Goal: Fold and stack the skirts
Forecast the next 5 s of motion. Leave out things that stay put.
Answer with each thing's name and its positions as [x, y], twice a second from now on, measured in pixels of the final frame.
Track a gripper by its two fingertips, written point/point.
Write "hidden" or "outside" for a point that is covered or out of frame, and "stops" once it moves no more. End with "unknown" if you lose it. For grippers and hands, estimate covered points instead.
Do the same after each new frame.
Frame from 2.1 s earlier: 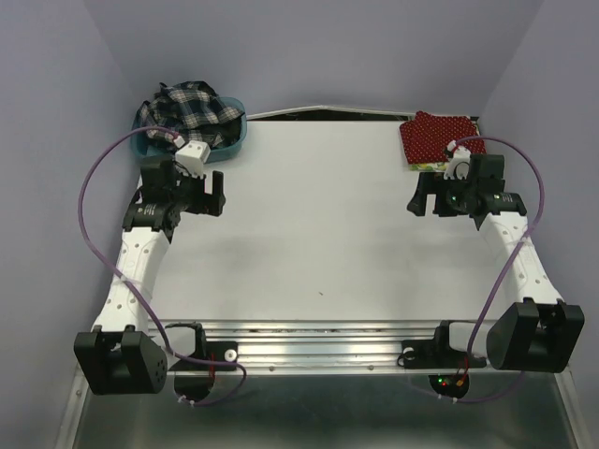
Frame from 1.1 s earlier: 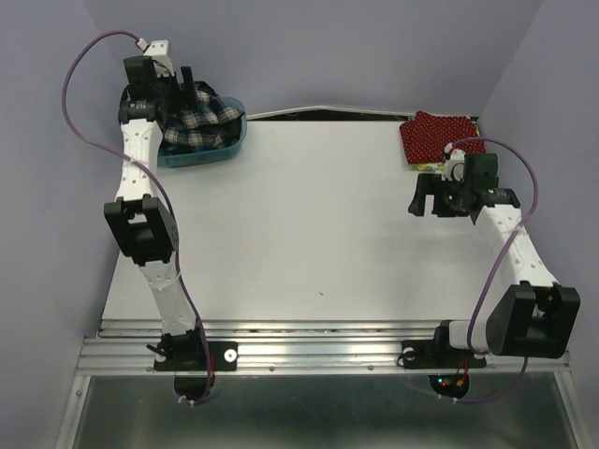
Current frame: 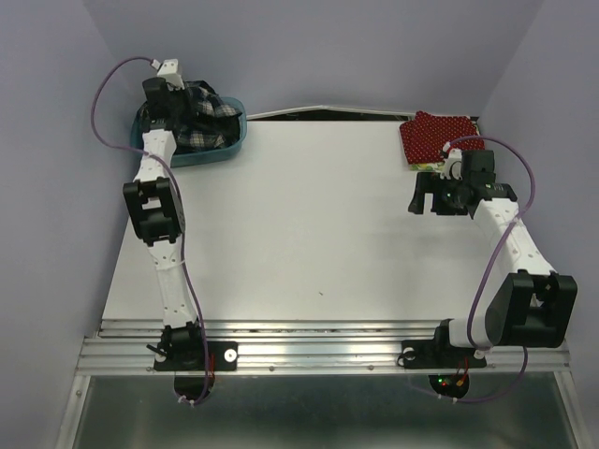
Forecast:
navy plaid skirt: [190, 115] [183, 98] [205, 116] [280, 157] [316, 189] [319, 222] [324, 224] [324, 224] [324, 224] [326, 225] [333, 227]
robot's left gripper: [194, 102]/[194, 102] outside outside outside [294, 104]/[294, 104] [342, 269]/[342, 269] [359, 223]/[361, 258] [227, 181]/[242, 200] [233, 211]/[241, 231] [239, 211]/[244, 228] [266, 221]/[266, 221]
robot's right gripper: [410, 208]/[438, 209] [410, 206]/[439, 206] [409, 202]/[438, 202] [409, 202]/[437, 202] [409, 202]/[437, 202] [404, 192]/[430, 192] [393, 172]/[415, 172] [351, 177]/[371, 171] [343, 190]/[363, 181] [345, 189]/[366, 179] [351, 193]/[373, 181]

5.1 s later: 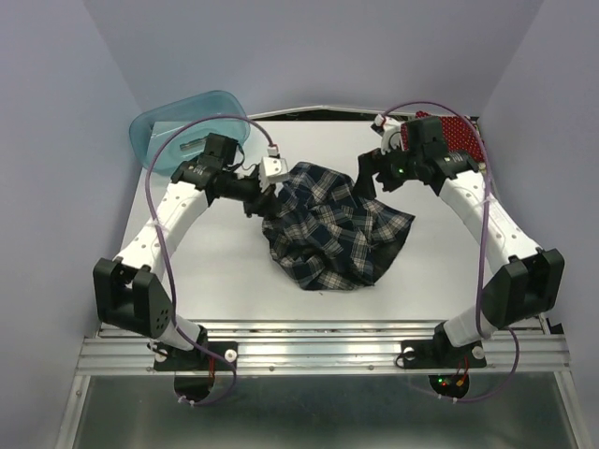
navy plaid skirt: [334, 227] [352, 229] [350, 229] [352, 227] [355, 228] [363, 215] [369, 201] [373, 199] [374, 197] [375, 197] [371, 188]
robot's left gripper: [282, 209]/[282, 209] [342, 175]/[342, 175] [351, 172]/[351, 172] [361, 174]/[361, 174] [365, 176]/[365, 176] [280, 147]/[291, 160] [266, 190]/[278, 198] [271, 171]/[278, 189] [290, 169]/[297, 185] [304, 168]/[312, 182] [294, 165]/[294, 165]
robot's right gripper: [352, 192]/[375, 180] [354, 188]/[371, 167] [393, 180]/[412, 151] [364, 192]/[371, 164] [355, 184]/[357, 176] [362, 163]/[362, 163] [368, 122]/[369, 121] [377, 135]/[377, 134] [380, 143]/[380, 142] [380, 142]/[381, 141] [388, 130]/[388, 129]

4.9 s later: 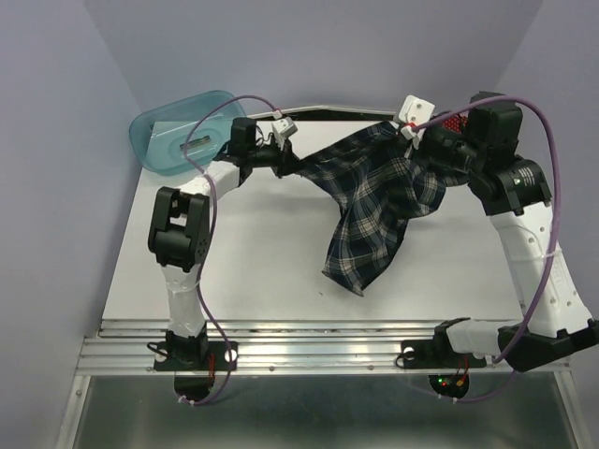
navy plaid skirt: [376, 195] [348, 163] [332, 145] [333, 118] [322, 209] [316, 233] [316, 233] [314, 231] [305, 220] [304, 207] [303, 205]
robot's left gripper: [305, 167]/[305, 167] [240, 124]/[240, 124] [243, 80]/[243, 80] [239, 68]/[239, 68] [231, 222]/[240, 244] [224, 238]/[230, 260] [251, 232]/[254, 252] [254, 249]/[253, 271] [252, 232]/[257, 250] [248, 210]/[255, 231] [245, 230]/[251, 251]
robot's right gripper: [387, 133]/[387, 132] [388, 112]/[389, 112] [390, 96]/[391, 95] [395, 65]/[396, 65] [403, 235]/[411, 202] [398, 232]/[405, 202] [378, 245]/[384, 233] [363, 260]/[368, 246] [368, 231]/[373, 219] [360, 214]/[369, 192] [355, 258]/[363, 236]

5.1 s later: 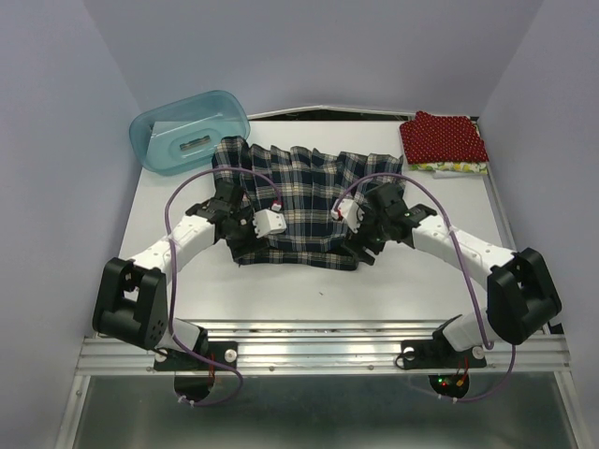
navy plaid skirt: [303, 205] [303, 205] [302, 204] [303, 215] [303, 216] [302, 216] [303, 218] [311, 220] [313, 221] [309, 217] [306, 210]
robot's left gripper: [245, 231]/[251, 252] [247, 228]/[251, 242] [238, 223]/[238, 223] [236, 269]/[236, 269] [233, 249]/[233, 265] [231, 222]/[238, 246] [241, 235]/[249, 244] [247, 202]/[258, 213] [301, 258]/[300, 285] [304, 291]/[305, 308] [283, 255]/[283, 255]
robot's right gripper: [354, 258]/[363, 237] [351, 245]/[356, 235] [360, 239]/[360, 239] [363, 282]/[363, 282] [359, 286]/[358, 268] [346, 236]/[351, 211] [358, 227]/[365, 213] [348, 256]/[355, 241] [404, 250]/[415, 231] [407, 266]/[416, 253] [407, 220]/[407, 220]

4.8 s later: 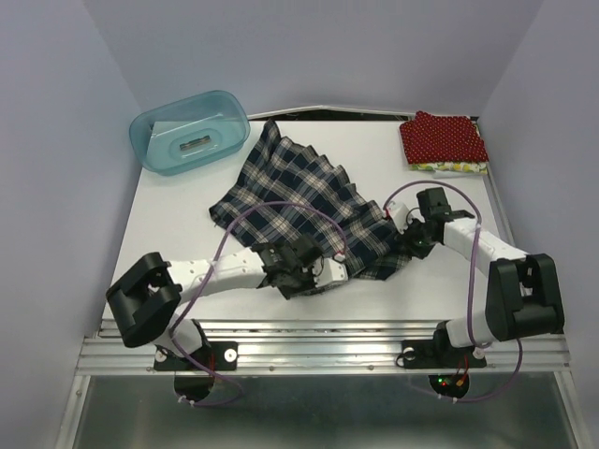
navy plaid skirt: [307, 215] [304, 201] [301, 200] [298, 198] [296, 198] [296, 209] [300, 216] [303, 234] [311, 254] stops
robot's left gripper: [299, 287]/[299, 287] [279, 248]/[279, 248] [268, 224]/[268, 224] [260, 223]/[260, 223] [255, 218]/[255, 218] [252, 275]/[249, 296] [228, 212]/[240, 224] [249, 210]/[258, 216] [272, 198]/[283, 208] [259, 147]/[271, 163] [255, 176]/[266, 190]
robot's right gripper: [410, 253]/[410, 252] [401, 195]/[408, 187] [395, 254]/[405, 240] [385, 259]/[392, 245] [389, 222]/[398, 214] [370, 183]/[379, 173] [332, 221]/[338, 212] [346, 258]/[350, 249] [346, 204]/[354, 189] [338, 161]/[351, 139] [335, 167]/[340, 152]

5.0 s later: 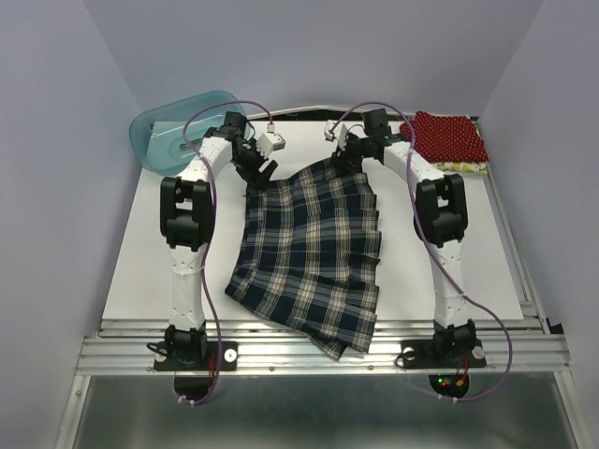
navy plaid skirt: [311, 254] [310, 251] [302, 199] [299, 217] [294, 240] [297, 244] [303, 229] [305, 211] [293, 200] stops
robot's left gripper: [255, 176]/[266, 190] [260, 186]/[260, 186] [254, 138]/[254, 138] [243, 178]/[243, 178] [234, 205]/[234, 205] [251, 254]/[251, 254] [262, 239]/[262, 239] [270, 235]/[270, 236] [271, 223]/[271, 223] [275, 223]/[275, 223] [279, 218]/[279, 218]
robot's right gripper: [335, 167]/[340, 152] [343, 154]/[343, 154] [354, 105]/[354, 105] [351, 157]/[351, 157] [343, 215]/[343, 215] [338, 217]/[347, 200] [353, 199]/[364, 191] [345, 246]/[350, 245] [336, 182]/[345, 179] [320, 216]/[327, 218] [312, 242]/[318, 246]

